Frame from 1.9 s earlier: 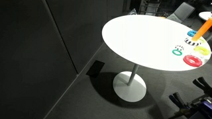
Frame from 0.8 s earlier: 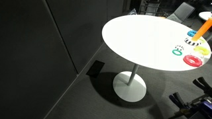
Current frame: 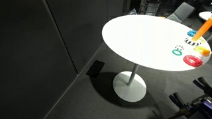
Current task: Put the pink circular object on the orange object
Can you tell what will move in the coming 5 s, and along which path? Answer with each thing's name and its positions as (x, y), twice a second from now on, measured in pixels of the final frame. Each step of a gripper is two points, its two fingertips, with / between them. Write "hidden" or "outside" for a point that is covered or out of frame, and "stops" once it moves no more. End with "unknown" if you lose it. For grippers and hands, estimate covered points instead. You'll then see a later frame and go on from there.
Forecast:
pink ring: (193, 61) (193, 61) (193, 61) (193, 61) (193, 61) (193, 61) (193, 61) (193, 61) (193, 61) (195, 59) (197, 56)
gripper: outside outside outside outside outside/(207, 46) (208, 53)/(196, 55) (202, 57)/(190, 59) (196, 58)/(186, 60) (193, 59)/(184, 61) (190, 60)/(186, 61) (199, 51)/(195, 52)

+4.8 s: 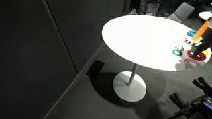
pink ring: (197, 56) hidden hidden hidden hidden hidden hidden (211, 17) (211, 17) (210, 19) (210, 19)
gripper: (194, 56)/(191, 57) (207, 41)/(203, 42) outside outside outside outside outside/(211, 15) outside/(207, 17) (211, 17)/(206, 17) (211, 19)/(206, 18) outside/(202, 18)

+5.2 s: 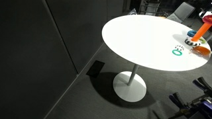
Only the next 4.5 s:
pink ring: (209, 19) (209, 19) (209, 19) (209, 19) (209, 19) (209, 19) (207, 21) (195, 39) stops
gripper: outside/(202, 17) outside/(203, 16) outside outside outside outside outside outside outside outside

